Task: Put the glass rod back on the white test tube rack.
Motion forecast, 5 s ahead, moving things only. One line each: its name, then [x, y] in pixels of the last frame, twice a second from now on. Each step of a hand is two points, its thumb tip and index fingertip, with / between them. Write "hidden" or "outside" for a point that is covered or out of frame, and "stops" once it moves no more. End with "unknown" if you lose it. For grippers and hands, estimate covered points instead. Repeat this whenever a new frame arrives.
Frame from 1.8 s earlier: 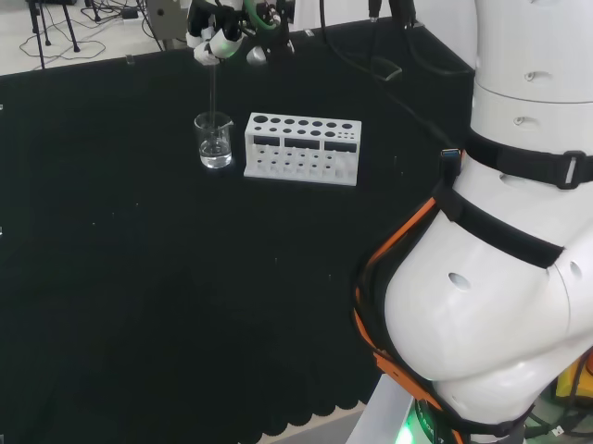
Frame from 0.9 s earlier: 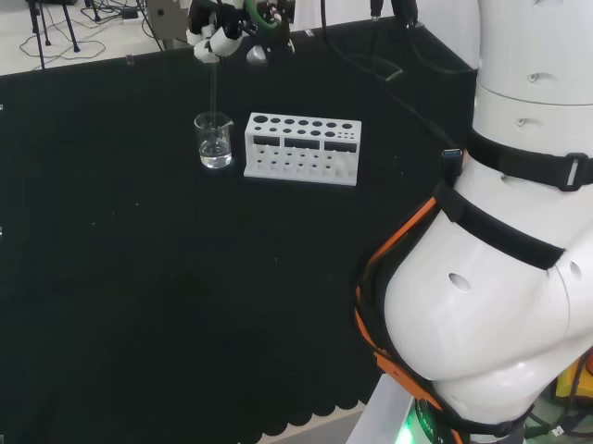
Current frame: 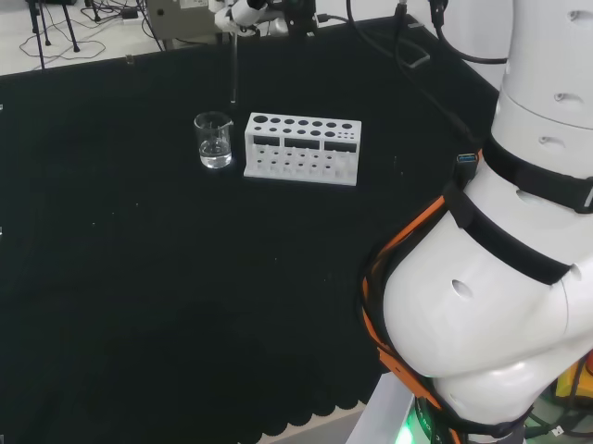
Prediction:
clear glass rod: [234, 55] [254, 48] [273, 43] [290, 43] [303, 43] [322, 43] [344, 43] [363, 42] [367, 43] [367, 45] [360, 52]
five-fingered robot hand: [235, 19]/[229, 28] [255, 12]/[248, 21] [275, 6]/[268, 16] [290, 7]/[284, 16] [304, 7]/[297, 17] [324, 7]/[318, 16] [347, 6]/[341, 15] [365, 5]/[359, 14] [369, 6]/[363, 16] [369, 9]/[363, 19] [362, 16]/[357, 25]

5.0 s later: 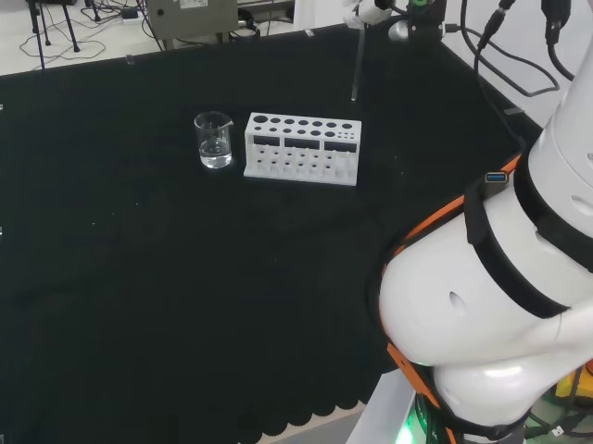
clear glass rod: [360, 52] [357, 59] [352, 64] [349, 65] [351, 67] [353, 70] [354, 70] [351, 76] [351, 82] [351, 88] [351, 93]
five-fingered robot hand: [362, 16]/[357, 25] [358, 23]/[351, 33] [354, 29]/[347, 38] [351, 31]/[345, 40] [354, 33]/[347, 42] [355, 36]/[349, 45] [356, 36]/[350, 45] [352, 42]/[346, 52] [352, 49]/[346, 59] [352, 54]/[347, 63] [352, 57]/[347, 66]

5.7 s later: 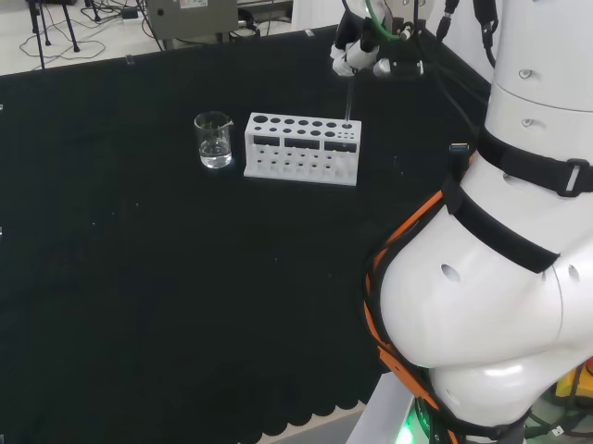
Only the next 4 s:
five-fingered robot hand: [351, 61]/[347, 71] [349, 60]/[345, 70] [348, 59]/[344, 69] [349, 59]/[345, 69] [347, 59]/[344, 69] [348, 60]/[345, 69] [354, 59]/[348, 67] [354, 55]/[348, 63] [357, 48]/[351, 55]

